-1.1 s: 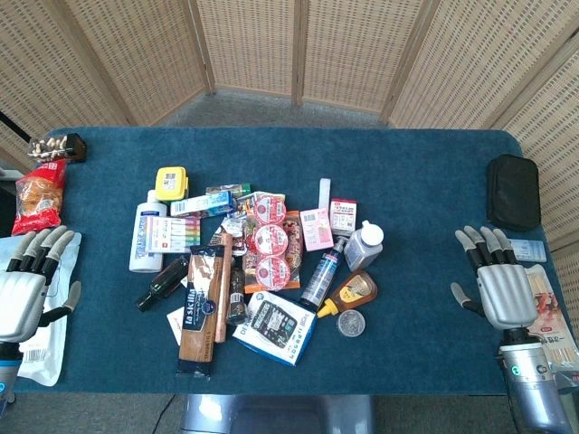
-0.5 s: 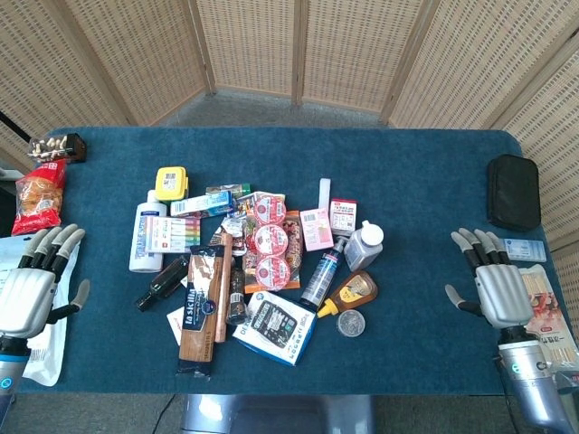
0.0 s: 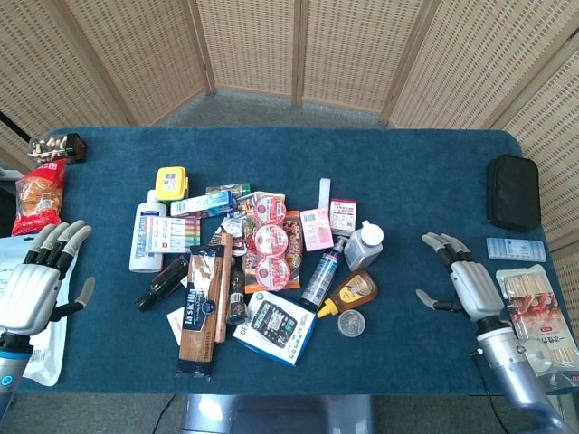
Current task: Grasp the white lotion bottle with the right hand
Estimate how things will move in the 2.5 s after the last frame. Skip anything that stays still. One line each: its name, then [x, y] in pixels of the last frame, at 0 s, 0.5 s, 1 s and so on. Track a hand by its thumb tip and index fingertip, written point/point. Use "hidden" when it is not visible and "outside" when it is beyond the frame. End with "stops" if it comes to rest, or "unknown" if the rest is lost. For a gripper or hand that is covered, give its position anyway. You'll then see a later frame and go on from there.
left hand: [92, 278]/[90, 228] [83, 280]/[80, 229] [77, 281]/[72, 229] [71, 282]/[64, 229] [61, 284]/[52, 231] [49, 286]/[37, 234]
right hand: [417, 290]/[422, 237] [388, 283]/[395, 227] [376, 269]/[383, 214] [365, 264]/[370, 212] [361, 262]/[359, 218] [364, 258]/[352, 225]

